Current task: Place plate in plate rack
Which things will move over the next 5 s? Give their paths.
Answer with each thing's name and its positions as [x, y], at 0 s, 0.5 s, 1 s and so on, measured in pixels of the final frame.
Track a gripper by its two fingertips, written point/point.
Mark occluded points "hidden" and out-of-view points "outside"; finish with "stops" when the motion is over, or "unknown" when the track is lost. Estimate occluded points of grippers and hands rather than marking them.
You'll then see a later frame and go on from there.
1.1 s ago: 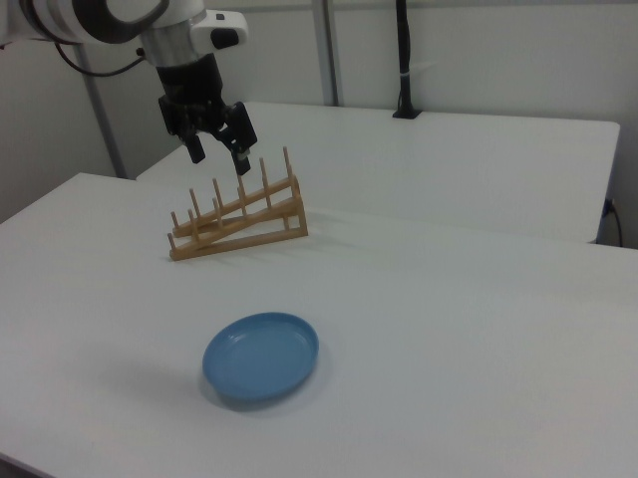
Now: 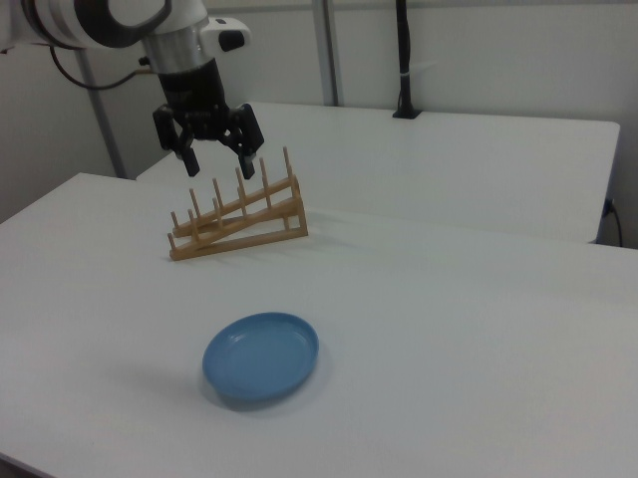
blue plate: [261, 356] [261, 356] [261, 356] [262, 356] [264, 356] [268, 329] [273, 293] [277, 253] [277, 185] [277, 119] [276, 112]
gripper: [249, 175]/[198, 173] [297, 230]/[243, 230] [335, 313]/[283, 309] [349, 348]/[300, 342] [339, 362]/[313, 357] [323, 357]/[319, 356] [324, 328]/[321, 327] [327, 247]/[325, 247] [315, 143]/[312, 144] [294, 98]/[293, 98] [281, 103]/[280, 103]

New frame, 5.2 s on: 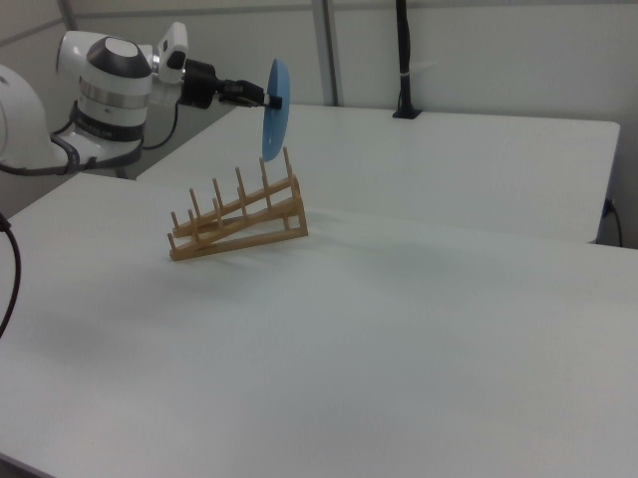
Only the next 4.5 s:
blue plate: [276, 110] [277, 115] [278, 121] [278, 133] [279, 157] stops
gripper: [281, 103]/[280, 103] [285, 105]/[284, 105] [283, 116]/[282, 116] [279, 124]/[278, 124] [282, 128]/[274, 131] [276, 118]/[263, 115] [253, 127]/[240, 114] [179, 156]/[160, 142] [166, 166]/[134, 152] [225, 166]/[178, 157]

